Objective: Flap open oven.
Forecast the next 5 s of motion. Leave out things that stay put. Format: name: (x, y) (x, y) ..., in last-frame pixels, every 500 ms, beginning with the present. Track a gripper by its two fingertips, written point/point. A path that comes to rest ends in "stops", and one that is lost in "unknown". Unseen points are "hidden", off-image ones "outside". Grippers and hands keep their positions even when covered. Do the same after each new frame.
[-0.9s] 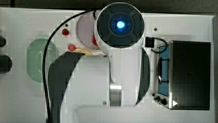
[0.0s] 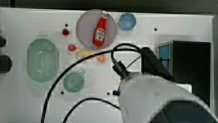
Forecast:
blue oven door with black handle: (163, 70) (163, 70) (163, 70) (163, 70) (163, 70) (163, 70) (163, 70) (158, 70) (152, 70) (145, 69) (145, 69)
gripper: (134, 86)/(123, 73) (134, 85)/(128, 78) (163, 87)/(157, 83) (184, 79)/(177, 77) (174, 74)/(168, 73) (169, 75)/(163, 74) (170, 75)/(165, 75) (163, 72)/(157, 72) (146, 69)/(141, 70) (133, 72)/(130, 72) (132, 71)/(129, 71)

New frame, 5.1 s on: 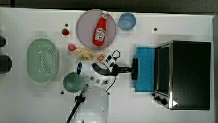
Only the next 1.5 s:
gripper: (132, 71)/(129, 71) (127, 66)/(123, 65) (118, 53)/(114, 48) (129, 62)/(126, 55)

